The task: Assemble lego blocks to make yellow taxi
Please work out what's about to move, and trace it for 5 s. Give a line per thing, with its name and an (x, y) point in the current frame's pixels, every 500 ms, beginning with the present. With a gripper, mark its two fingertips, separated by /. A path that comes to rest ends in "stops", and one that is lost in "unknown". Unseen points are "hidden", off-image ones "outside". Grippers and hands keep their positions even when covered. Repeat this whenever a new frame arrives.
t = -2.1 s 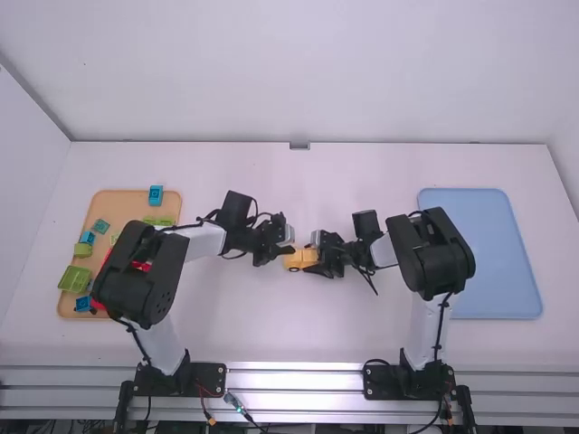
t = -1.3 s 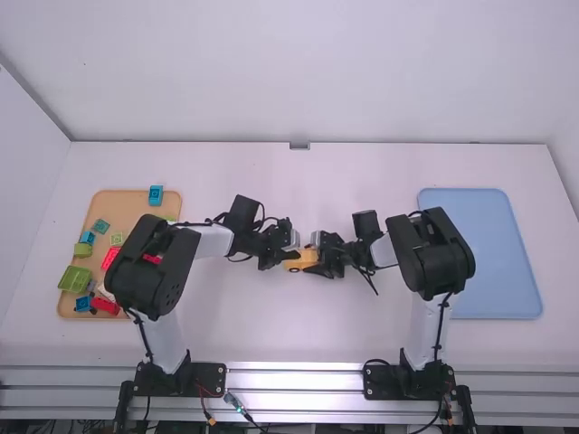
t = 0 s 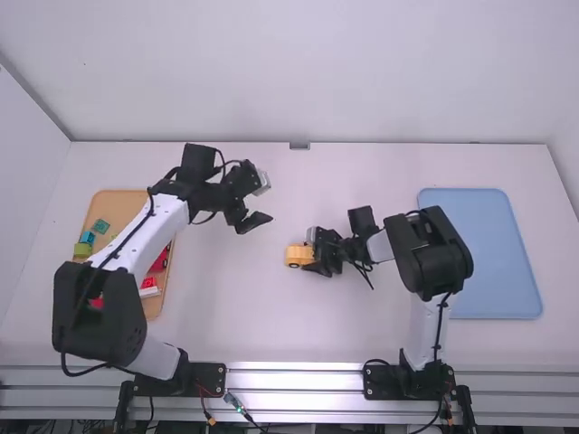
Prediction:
robot's left gripper: (261, 186)/(273, 220) (233, 185)/(253, 209) (181, 202)/(213, 198) (122, 264)/(140, 231) (115, 283)/(123, 260) (125, 285)/(134, 262) (128, 282)/(136, 263) (129, 284)/(137, 266) (131, 290)/(138, 271) (133, 288)/(138, 269) (138, 288)/(138, 270)
robot's right gripper: (303, 267)/(305, 245) (306, 270)/(310, 239) (319, 247)/(328, 212) (317, 243)/(326, 208) (316, 239)/(325, 203) stops

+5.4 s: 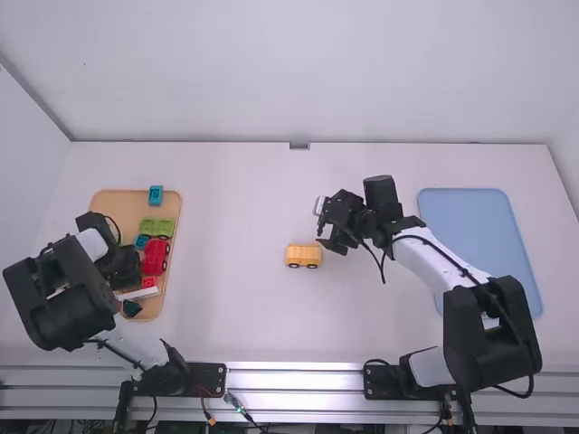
yellow lego brick: (129, 281) (129, 281) (129, 281) (129, 281) (129, 281) (131, 246) (174, 193) (271, 188) (277, 192) stops
robot's left gripper: (139, 283)/(138, 272) (138, 282)/(137, 271) (137, 285)/(135, 264) (136, 285)/(134, 271) (135, 283)/(134, 273) (125, 260)/(126, 249) (196, 190)/(203, 188) (274, 195)/(276, 201) (281, 199)/(282, 206) stops
robot's right gripper: (317, 238)/(327, 203) (317, 238)/(327, 203) (317, 238)/(327, 203) (317, 239)/(327, 203) (317, 238)/(327, 203) (314, 227)/(327, 192) (301, 192)/(320, 162) (298, 199)/(294, 172) (281, 205)/(276, 186) (275, 199)/(274, 189) (274, 195)/(273, 191)

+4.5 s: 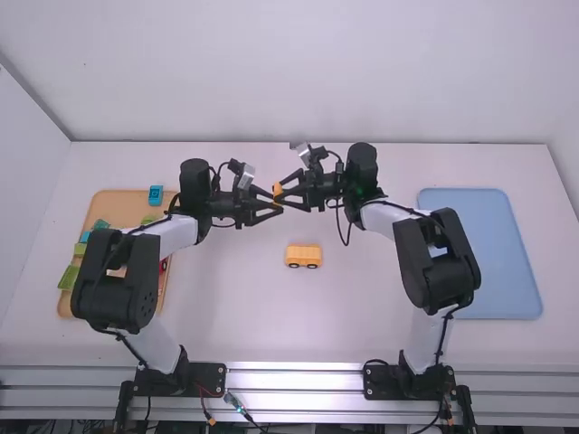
yellow lego brick: (278, 193) (278, 194) (292, 200) (326, 215) (344, 244) (353, 260) (352, 260) stops
robot's left gripper: (283, 201)/(283, 208) (283, 201)/(283, 209) (279, 193)/(285, 211) (250, 199)/(274, 205) (241, 186)/(268, 191) (241, 188)/(268, 193) (241, 189)/(268, 194) (241, 190)/(268, 195) (241, 190)/(268, 195) (241, 190)/(268, 195) (257, 193)/(278, 211)
robot's right gripper: (275, 199)/(274, 189) (274, 195)/(273, 191) (285, 184)/(286, 179) (323, 208)/(330, 206) (339, 240)/(345, 234) (343, 266)/(346, 258) (347, 259)/(348, 250) (340, 259)/(340, 250) (341, 262)/(342, 251) (342, 275)/(343, 242) (348, 252)/(353, 215)

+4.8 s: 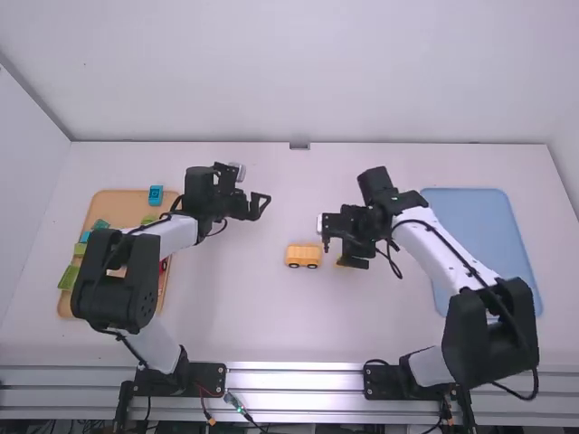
yellow lego brick: (348, 259) (348, 259) (348, 259) (348, 259) (348, 257) (345, 256) (345, 256) (338, 254) (330, 251) (322, 248) (315, 244)
robot's left gripper: (244, 191)/(270, 198) (271, 209)/(279, 239) (292, 226)/(289, 261) (296, 230)/(293, 264) (296, 230)/(293, 264) (296, 230)/(293, 264) (302, 233)/(299, 267) (306, 241)/(304, 273) (304, 246)/(303, 266) stops
robot's right gripper: (339, 263)/(339, 226) (357, 255)/(367, 221) (350, 269)/(356, 234) (350, 270)/(351, 238) (348, 265)/(347, 245) (346, 263)/(346, 250) (346, 261)/(346, 252) (340, 264)/(339, 255) (334, 256)/(333, 247) (326, 248)/(325, 238) (315, 246)/(314, 236)

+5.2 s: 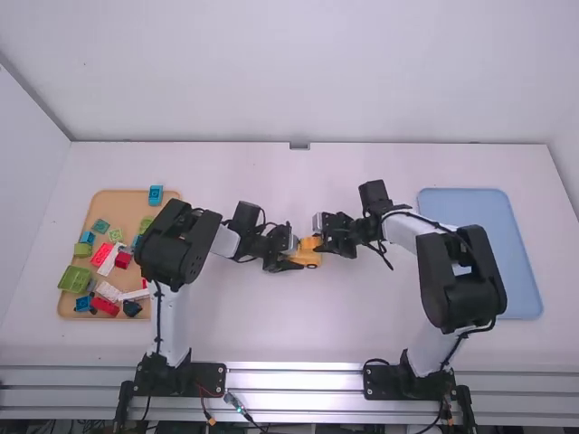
robot's right gripper: (314, 248)/(313, 239) (308, 251)/(309, 241) (306, 255)/(307, 245) (305, 256)/(306, 247) (302, 256)/(303, 246) (305, 249)/(305, 239) (304, 256)/(305, 246) (301, 252)/(302, 243) (309, 253)/(309, 244) (303, 254)/(304, 244) (303, 255)/(304, 245)

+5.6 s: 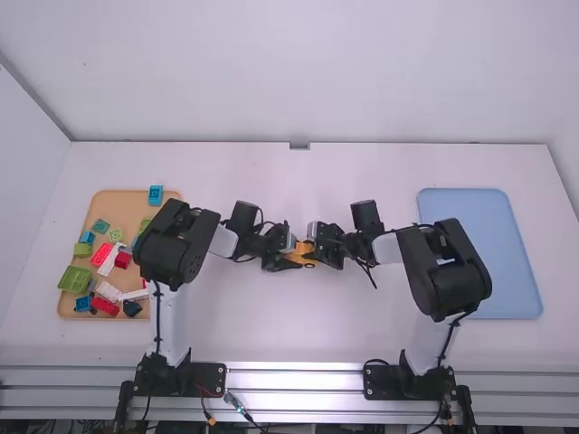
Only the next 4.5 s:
robot's left gripper: (303, 246)/(302, 264) (302, 245)/(301, 263) (301, 244)/(301, 263) (301, 244)/(301, 263) (301, 244)/(301, 262) (302, 244)/(302, 263) (302, 240)/(302, 268) (295, 232)/(297, 265) (250, 203)/(259, 238) (247, 204)/(256, 239)
robot's right gripper: (303, 255)/(304, 246) (302, 255)/(303, 246) (301, 253)/(302, 244) (302, 252)/(303, 243) (303, 253)/(304, 242) (303, 255)/(305, 241) (308, 251)/(313, 218) (306, 260)/(313, 229) (292, 269)/(295, 243) (306, 251)/(312, 233)

